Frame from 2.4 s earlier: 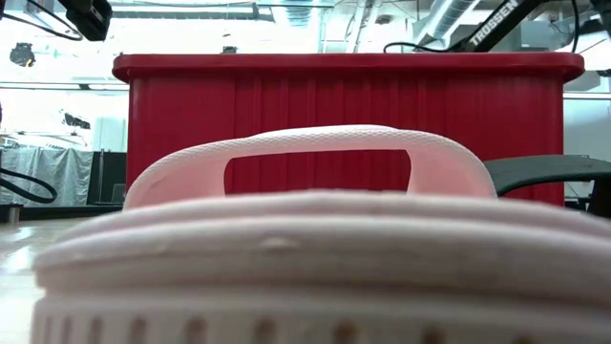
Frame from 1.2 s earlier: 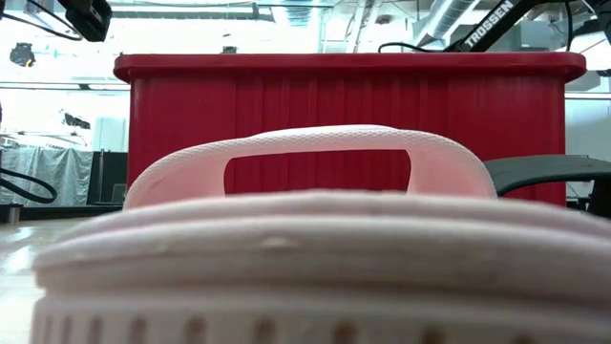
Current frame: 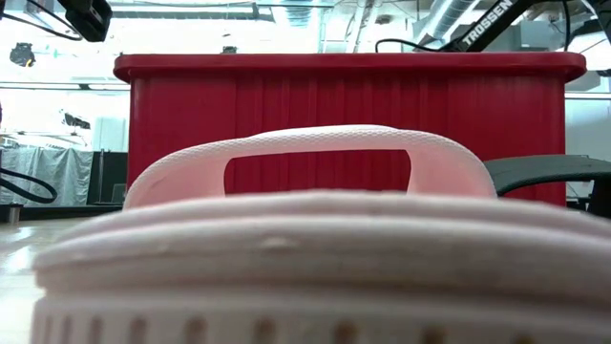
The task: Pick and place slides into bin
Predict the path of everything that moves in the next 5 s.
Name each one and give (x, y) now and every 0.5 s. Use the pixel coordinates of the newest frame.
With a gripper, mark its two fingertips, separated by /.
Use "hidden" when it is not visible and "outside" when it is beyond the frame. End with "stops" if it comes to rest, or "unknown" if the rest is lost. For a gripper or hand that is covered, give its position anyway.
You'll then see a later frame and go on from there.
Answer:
right gripper: (391, 153)/(406, 153) (390, 152)/(406, 152) (390, 151)/(407, 151) (386, 151)/(411, 151) (384, 150)/(414, 150) (384, 150)/(414, 150) (384, 131)/(413, 128) (382, 79)/(407, 72) (380, 49)/(403, 39) outside outside

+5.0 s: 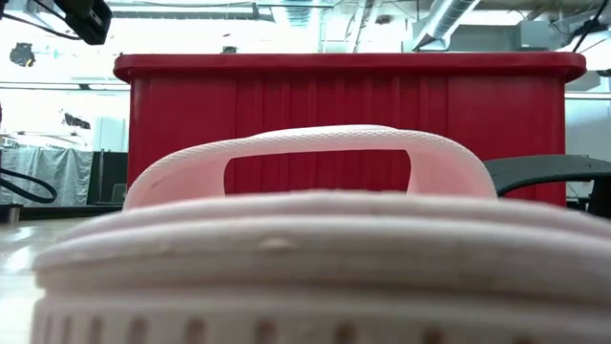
pink slide sandal: (327, 250) (327, 250) (327, 250) (327, 250) (327, 250) (327, 250) (327, 250) (337, 242) (341, 228) (341, 221) (348, 196)
left gripper: outside outside outside outside outside outside (311, 184)/(300, 176) (303, 214)/(294, 203) (301, 237)/(293, 227) (308, 222)/(301, 215) (310, 162)/(302, 159)

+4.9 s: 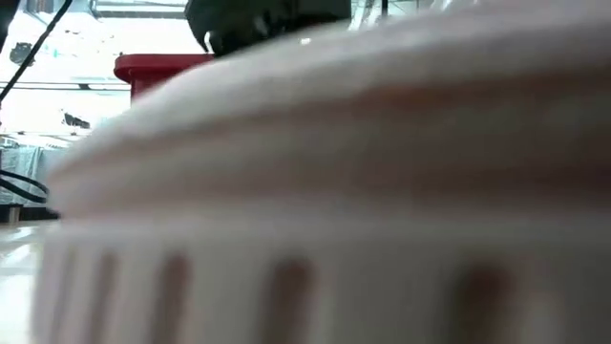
pink slide sandal: (348, 193) (347, 205) (348, 198) (325, 157) (334, 127) (338, 120) (343, 61) (354, 23) (346, 24) (316, 110) (308, 133)
left gripper: (311, 176)/(304, 172) (307, 107)/(298, 105) (306, 86)/(296, 84) outside outside outside outside outside outside outside outside

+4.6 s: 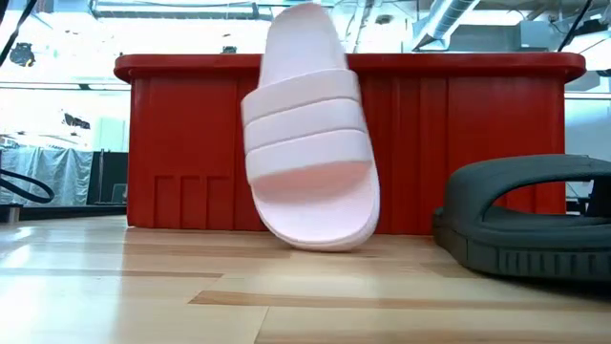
pink slide sandal: (309, 131) (308, 134) (307, 137) (305, 134) (305, 109) (305, 84) (314, 67) (335, 63) (355, 59) hidden hidden
right gripper: outside outside outside (330, 49)/(367, 47) (322, 53)/(352, 56) (315, 57)/(337, 66) (316, 57)/(333, 69) (332, 53)/(345, 63) (347, 48)/(357, 56) (348, 85)/(357, 90) (339, 128)/(350, 131)

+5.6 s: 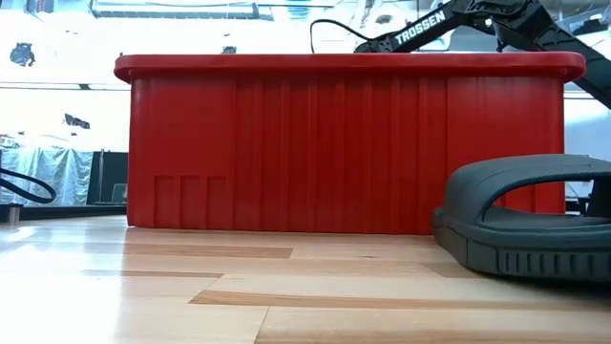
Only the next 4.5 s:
right gripper: (336, 145)/(347, 148) (342, 156)/(353, 158) (345, 165)/(358, 166) (344, 166)/(361, 168) (343, 165)/(364, 167) (341, 164)/(367, 166) (359, 102)/(386, 96) (374, 53)/(401, 39) outside outside

